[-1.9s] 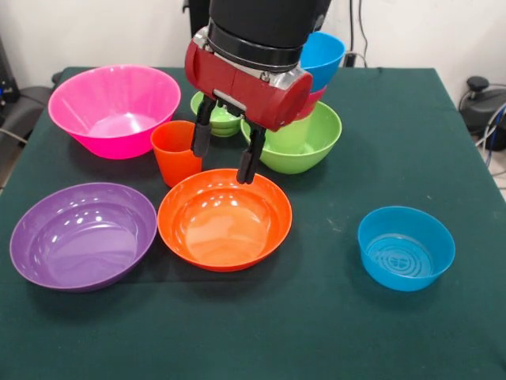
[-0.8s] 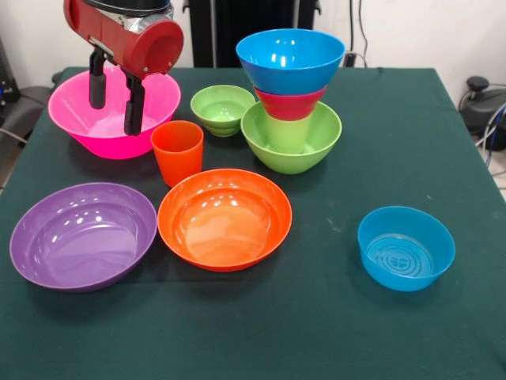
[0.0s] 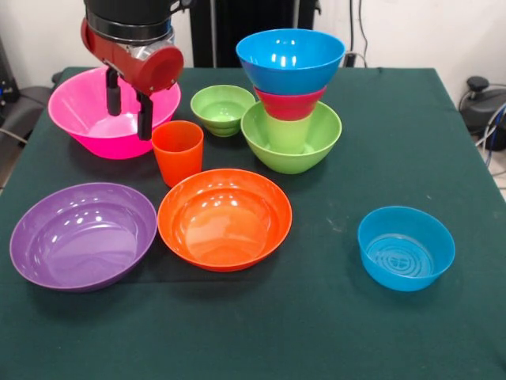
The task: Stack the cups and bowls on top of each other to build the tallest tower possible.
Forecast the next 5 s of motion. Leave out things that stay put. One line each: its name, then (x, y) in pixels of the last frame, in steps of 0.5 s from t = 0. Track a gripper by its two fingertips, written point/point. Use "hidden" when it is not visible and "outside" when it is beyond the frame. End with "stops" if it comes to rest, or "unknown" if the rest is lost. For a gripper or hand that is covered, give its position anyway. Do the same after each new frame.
purple bowl: (84, 237) (84, 237) (84, 237) (84, 237) (84, 237) (84, 237) (83, 236) (83, 236) (77, 237) (51, 237) (52, 217)
gripper: (140, 134)/(118, 116) (135, 141)/(113, 123) (139, 162)/(116, 144) (134, 219)/(110, 200) (149, 243)/(125, 224) (163, 267)/(140, 250) (158, 276)/(133, 259) (151, 271)/(126, 255) (146, 274)/(126, 261) (105, 265)/(103, 264) (93, 249)/(93, 249)

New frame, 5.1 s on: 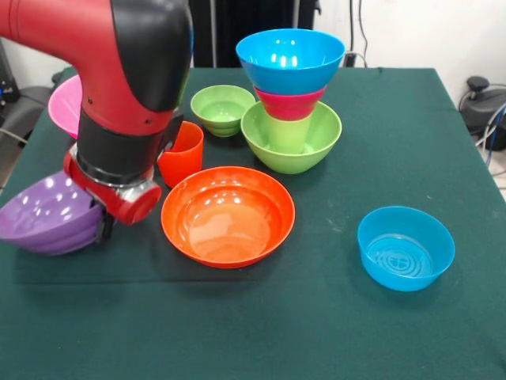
purple bowl: (54, 212) (77, 147) (98, 92) (117, 56) (151, 35) (208, 25) (252, 18) (272, 5) (294, 2) (314, 2) (303, 2)
gripper: (97, 238)/(97, 238) (124, 171)/(124, 171) (146, 129)/(146, 129) (170, 89)/(170, 89) (204, 59)/(204, 59) (263, 47)/(263, 47) (306, 42)/(306, 42) (321, 26)/(321, 26) (337, 18)/(337, 18) (353, 14)/(353, 14) (331, 15)/(331, 15)

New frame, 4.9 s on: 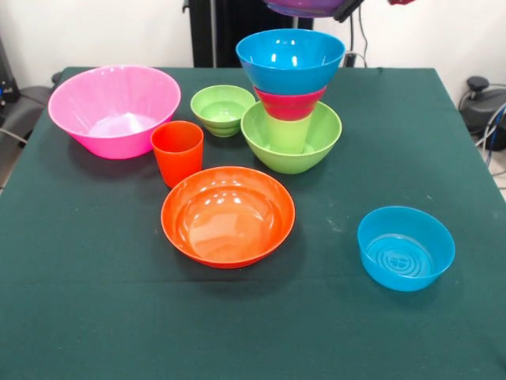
purple bowl: (307, 2) (289, 3) (283, 10) (279, 9) (278, 7) (285, 14) (290, 30) (296, 33) stops
gripper: (337, 13)/(337, 13) (315, 28)/(315, 28) (307, 46)/(307, 46) (302, 41)/(302, 41) (302, 37)/(302, 37) (311, 46)/(311, 46) (316, 59)/(316, 59) (321, 62)/(321, 62) stops

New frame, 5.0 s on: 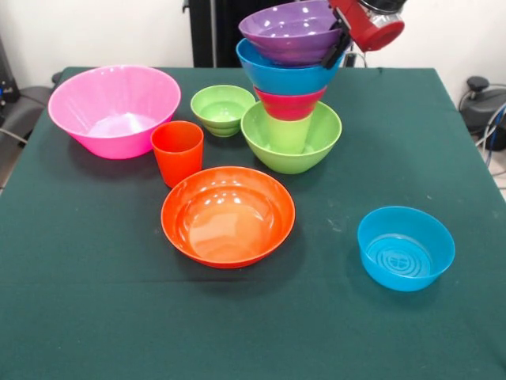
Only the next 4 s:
gripper: (323, 62)/(323, 62) (326, 69)/(312, 45) (322, 61)/(308, 37) (319, 60)/(305, 35) (303, 60)/(289, 35) (283, 63)/(269, 38) (266, 65)/(253, 40) (220, 63)/(208, 37) (200, 84)/(188, 59)

